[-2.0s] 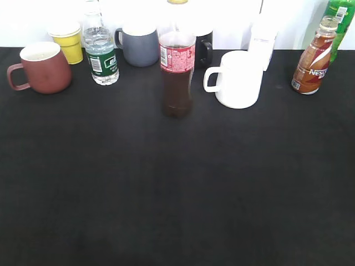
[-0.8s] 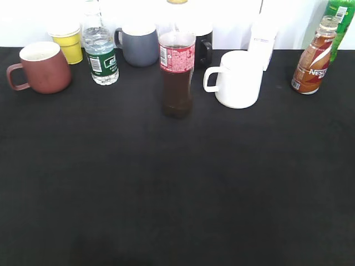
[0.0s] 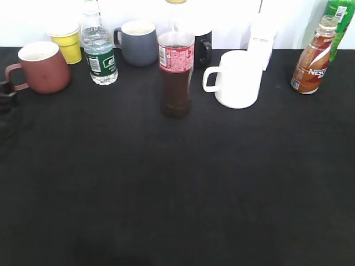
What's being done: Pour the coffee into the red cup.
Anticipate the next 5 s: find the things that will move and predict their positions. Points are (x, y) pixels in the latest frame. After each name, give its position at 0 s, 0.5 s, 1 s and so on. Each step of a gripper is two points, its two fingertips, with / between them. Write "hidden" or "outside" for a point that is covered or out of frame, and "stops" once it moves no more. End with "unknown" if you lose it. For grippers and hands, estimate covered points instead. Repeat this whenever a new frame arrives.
red mug: (44, 68) (43, 68) (41, 67) (36, 67) (30, 65) (24, 63) (31, 73) (40, 79) (62, 97) (93, 118) (103, 120)
robot's left gripper: outside/(10, 88) outside/(11, 80) outside/(16, 72) outside/(10, 68) (13, 69)/(15, 69) outside (4, 65)/(6, 66) (7, 66)/(10, 67) (14, 74)/(17, 74) (80, 105)/(82, 106) (80, 101)/(83, 102)
robot's right gripper: outside outside outside outside outside outside outside outside outside (340, 54)/outside (303, 63)/(336, 64)

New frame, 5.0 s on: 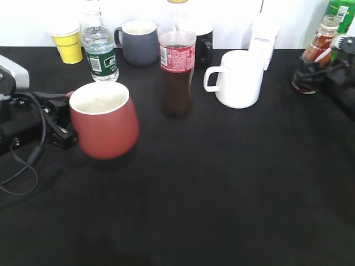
red mug: (103, 120) (103, 120) (103, 120) (109, 132) (113, 142) (114, 145) stops
brown Nescafe coffee bottle: (314, 58) (314, 58) (315, 32) (229, 51) (155, 67) (150, 70) (151, 67) stops
robot's left gripper: (80, 101)/(83, 102) (80, 101)/(83, 102) (80, 101)/(83, 102) (88, 106)/(90, 108) (96, 112)/(98, 114) (99, 114)/(101, 116) (101, 110)/(103, 113) stops
robot's right gripper: (305, 64)/(338, 65) (297, 65)/(321, 65) (286, 38)/(315, 33) (151, 63)/(177, 45) (157, 87)/(168, 55) (159, 79)/(162, 44) (159, 71)/(158, 37) (160, 70)/(158, 35) stops

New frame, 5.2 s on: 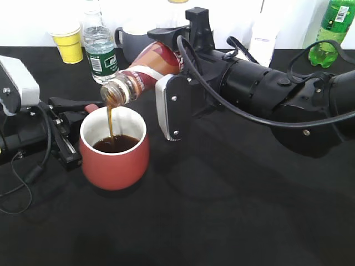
red mug: (114, 147) (114, 147) (114, 148) (114, 148) (114, 149) (114, 148) (114, 147) (109, 135) (92, 99) (50, 72) (28, 64)
brown Nescafe coffee bottle: (150, 65) (150, 64) (150, 64) (150, 64) (150, 63) (149, 62) (150, 62) (153, 57) (166, 43) (217, 45) (252, 51)
robot's left gripper: (101, 109)/(103, 112) (101, 109)/(103, 112) (100, 109)/(103, 113) (100, 110)/(103, 113) (100, 109)/(103, 113) (100, 110)/(103, 113) (100, 110)/(103, 113) (98, 95)/(101, 99) (81, 80)/(85, 82) outside/(2, 60) outside
robot's right gripper: (160, 68)/(157, 34) (160, 65)/(156, 31) (160, 65)/(156, 30) (160, 64)/(156, 30) (160, 64)/(156, 30) (159, 61)/(155, 26) (159, 61)/(155, 26) (158, 61)/(157, 26) (153, 56)/(177, 33) (182, 76)/(210, 63) (220, 73)/(252, 62)

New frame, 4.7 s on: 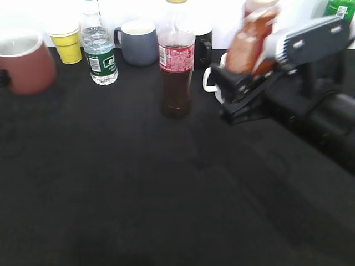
red mug: (25, 63) (30, 65) (32, 67) (32, 67) hidden (32, 67) stops
brown Nescafe coffee bottle: (251, 51) (253, 51) (253, 51) (254, 51) (326, 51) (330, 46) (312, 52) (308, 55) stops
robot's left gripper: outside (3, 60)/(9, 60) (1, 65)/(13, 64) outside/(10, 71) (52, 52)/(66, 55) (114, 68)/(128, 74) (114, 68)/(128, 74) (110, 63)/(123, 70) (29, 150)/(48, 160) outside outside
robot's right gripper: (216, 71)/(248, 59) (220, 73)/(252, 62) (220, 73)/(252, 60) (220, 73)/(252, 60) (295, 59)/(329, 54) (306, 50)/(334, 48) (292, 63)/(316, 62) (303, 89)/(333, 86) (297, 155)/(331, 146) outside outside

